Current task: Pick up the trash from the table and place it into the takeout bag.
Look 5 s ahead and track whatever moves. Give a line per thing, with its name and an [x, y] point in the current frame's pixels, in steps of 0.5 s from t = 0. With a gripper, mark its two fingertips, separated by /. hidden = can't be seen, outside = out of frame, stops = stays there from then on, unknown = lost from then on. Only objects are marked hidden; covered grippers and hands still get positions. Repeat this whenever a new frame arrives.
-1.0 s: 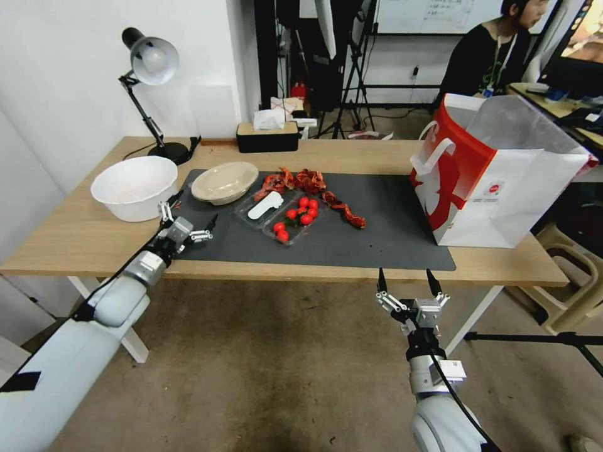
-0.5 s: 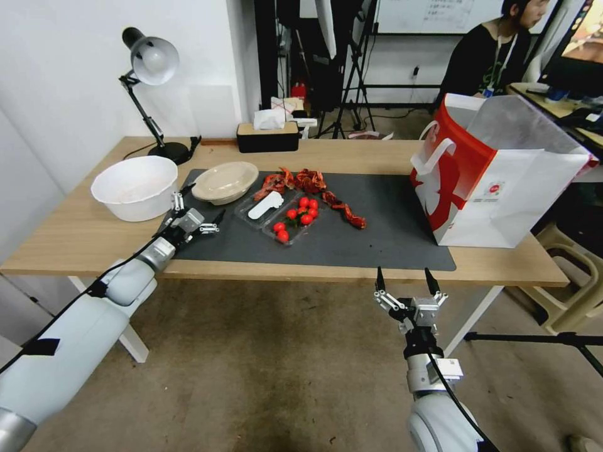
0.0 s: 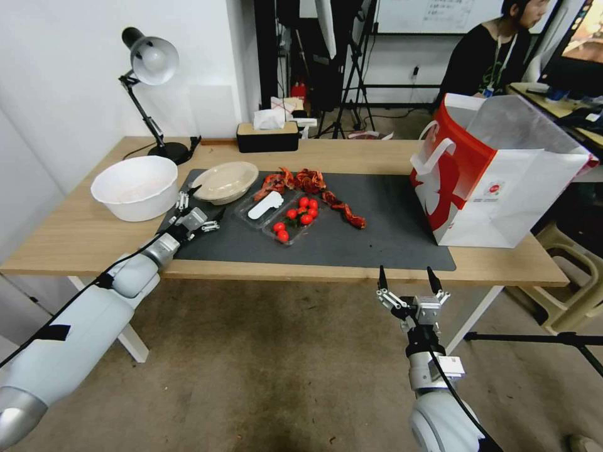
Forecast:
beige oval paper container: [225, 183] [227, 182] [223, 178] [225, 167] [233, 153] [301, 103] [382, 60] [478, 43] [529, 68] [528, 97] hidden
robot's left gripper: [196, 184]/[222, 206] [206, 188]/[223, 205] [207, 190]/[217, 200] [209, 194]/[209, 194] [211, 189]/[211, 189] [223, 175]/[223, 175] [297, 117]/[297, 117] [431, 66]/[431, 66] [508, 98]/[508, 98] [510, 122]/[511, 122] [492, 108]/[517, 125]
robot's right gripper: [426, 268]/[380, 267] [429, 267]/[383, 266] [429, 267]/[383, 266] [428, 269]/[383, 267] [428, 269]/[382, 267] [428, 269]/[382, 267] [433, 268]/[386, 266] stops

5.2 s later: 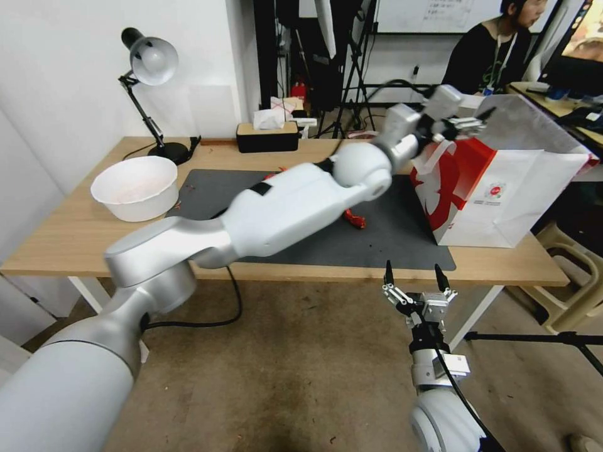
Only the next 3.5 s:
robot's left gripper: [463, 88]/[499, 108] [343, 106]/[381, 124] [272, 141]/[308, 155] [211, 169]/[251, 181] [180, 204]/[222, 213] [156, 242]/[200, 246] [148, 259]/[192, 261] [151, 264]/[195, 266]

